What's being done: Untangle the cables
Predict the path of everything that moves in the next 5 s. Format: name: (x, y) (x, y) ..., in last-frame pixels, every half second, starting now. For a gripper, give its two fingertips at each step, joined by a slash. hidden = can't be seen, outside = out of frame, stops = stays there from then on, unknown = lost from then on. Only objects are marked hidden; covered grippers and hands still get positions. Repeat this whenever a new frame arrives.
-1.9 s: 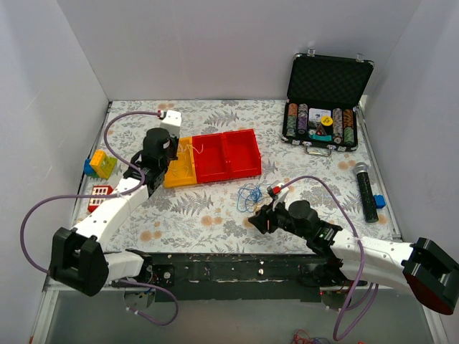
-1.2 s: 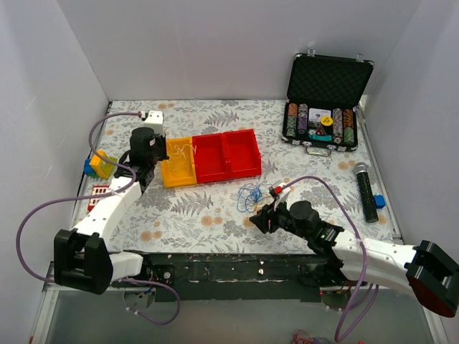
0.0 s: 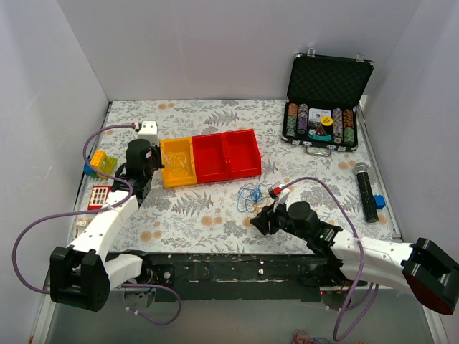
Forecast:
blue cable: (250, 196) (250, 196) (250, 196) (250, 196) (250, 196) (250, 196) (250, 196) (250, 196) (251, 193) (247, 193) (244, 187)
yellow cable: (263, 210) (263, 210) (263, 210) (263, 210) (263, 210) (263, 210) (263, 210) (262, 210) (262, 212) (258, 216) (257, 217)
robot's left gripper: (154, 152)/(156, 152) (167, 156)/(168, 156) (180, 152)/(181, 152) (172, 153)/(185, 158) (169, 138)/(191, 146) (229, 180)/(241, 202) (251, 169)/(256, 193) (253, 181)/(252, 193) (252, 182)/(252, 183) (250, 172)/(250, 174) (248, 163)/(249, 165)
robot's right gripper: (250, 220)/(257, 214) (250, 221)/(257, 215) (250, 220)/(257, 215) (250, 220)/(257, 215) (251, 219)/(258, 214) (259, 212)/(268, 207) (268, 210)/(278, 206) (270, 211)/(278, 206) (268, 208)/(279, 202) (254, 193)/(272, 182) (239, 194)/(252, 183)

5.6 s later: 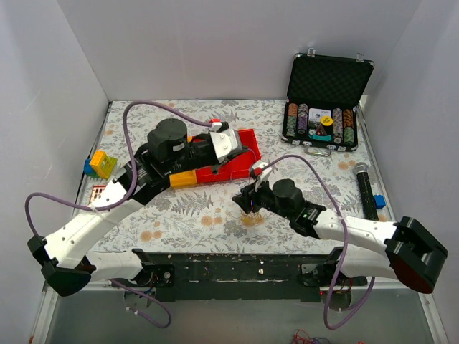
blue cable: (242, 175) (245, 128) (235, 90) (229, 105) (224, 112) (210, 117) (210, 134) (209, 145) (207, 146) (205, 150) (205, 156)
blue cable: (247, 199) (249, 211) stops
yellow cable: (252, 217) (246, 228) stops
yellow cable: (252, 219) (245, 230) stops
robot's left gripper: (248, 148)/(249, 150) (249, 90)/(250, 92) (210, 6)/(212, 8) (225, 63)/(226, 64) (211, 73)/(213, 74) (195, 85)/(196, 85) (200, 92)/(202, 92) (193, 119)/(194, 119) (182, 121)/(184, 121) (175, 121)/(177, 121) (205, 129)/(207, 129)
robot's right gripper: (232, 197)/(240, 190) (237, 215)/(245, 208) (239, 220)/(249, 212) (239, 217)/(248, 210) (243, 220)/(253, 213) (244, 220)/(254, 213) stops

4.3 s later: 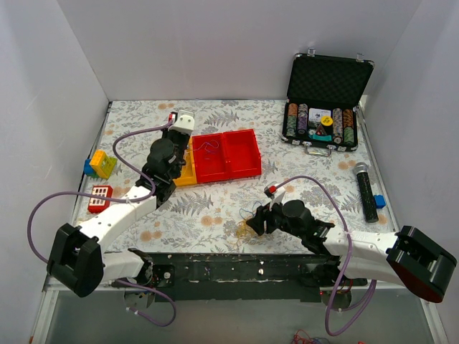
blue cable: (204, 148) (205, 155) (207, 157) (208, 158) hidden (208, 159) (208, 159) (208, 159) (208, 159) hidden hidden
blue cable: (250, 211) (250, 211) (250, 211) (250, 211) (250, 211) (251, 211) (253, 211) (254, 211) (252, 210) (254, 204) (253, 192)
robot's left gripper: (176, 119)/(178, 120) (193, 127)/(194, 127) (212, 129)/(214, 130) (209, 140)/(210, 141) (209, 143)/(219, 152) (203, 121)/(223, 138) (236, 187)/(241, 213) (235, 200)/(244, 218) (237, 205)/(241, 209) (247, 192)/(248, 193) (246, 173)/(247, 174)
robot's right gripper: (246, 221)/(256, 214) (247, 222)/(257, 216) (248, 220)/(257, 214) (248, 219)/(257, 213) (248, 219)/(258, 213) (249, 218)/(258, 211) (259, 211)/(269, 205) (265, 213)/(275, 208) (265, 214)/(275, 209) (265, 213)/(276, 208) (263, 201)/(278, 193)

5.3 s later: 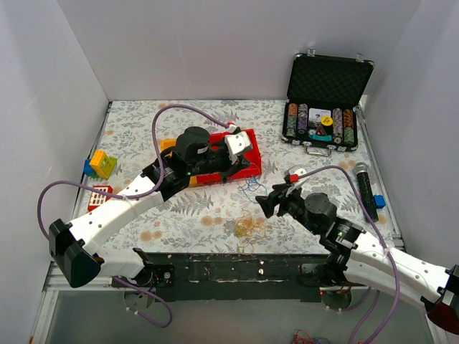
blue cable: (252, 186) (246, 173) (233, 161) (220, 152) (212, 154) (209, 155) stops
robot's left gripper: (250, 164)/(251, 165) (249, 143)/(249, 144) (219, 144)/(221, 145) (205, 130)/(206, 130) (202, 136)/(203, 137) (195, 135)/(196, 136) (207, 143)/(208, 143) (202, 132)/(215, 143) (239, 188)/(245, 209) (239, 207)/(245, 223) (240, 217)/(240, 218)
robot's right gripper: (256, 196)/(272, 186) (248, 197)/(263, 187) (263, 189)/(279, 180) (263, 194)/(279, 186) (262, 197)/(278, 188) (262, 198)/(278, 189) (263, 198)/(278, 190) (262, 198)/(278, 190) (264, 201)/(280, 193) (268, 201)/(284, 194) (267, 202)/(284, 195)

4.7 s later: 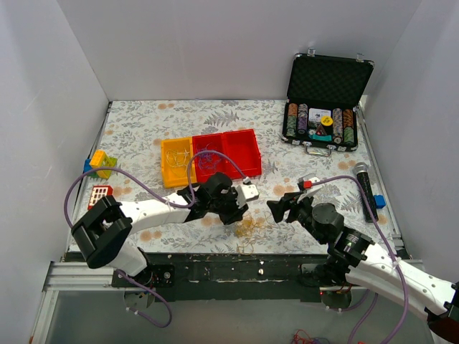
yellow cable: (249, 229) (248, 225) (247, 215) (246, 210) (252, 195) (255, 168) (262, 131) (260, 122) (252, 141) (247, 144) (241, 135)
robot's left gripper: (240, 214)/(242, 219) (243, 208)/(244, 209) (252, 188)/(253, 190) (257, 174)/(257, 175) (268, 137)/(269, 139) (279, 114)/(280, 115) (265, 40)/(266, 43) (264, 29)/(266, 31) (267, 65)/(268, 67) (253, 83)/(254, 84) (247, 85)/(248, 86)
robot's right gripper: (268, 201)/(284, 194) (267, 202)/(283, 195) (262, 205)/(280, 196) (255, 197)/(271, 186) (250, 194)/(262, 186) (237, 191)/(247, 185) (245, 215)/(254, 208) (251, 218)/(260, 212) (257, 211)/(265, 206) (263, 209)/(271, 205) (265, 210)/(274, 206)

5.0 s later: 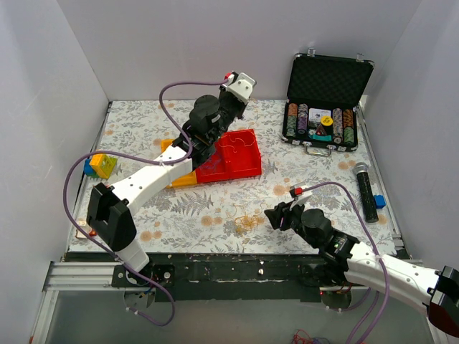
yellow cable: (241, 135) (240, 135) (251, 134) (249, 140) (250, 138) (271, 124) (249, 129) (249, 144) (244, 141) (245, 133) (247, 126)
robot's left gripper: (247, 86)/(249, 87) (251, 82)/(252, 83) (255, 87)/(256, 88) (250, 82)/(251, 83) (251, 77)/(253, 78) (260, 51)/(261, 53) (255, 74)/(256, 75) (244, 82)/(246, 83) (245, 82)/(247, 83) (253, 63)/(255, 64) (249, 70)/(250, 71)

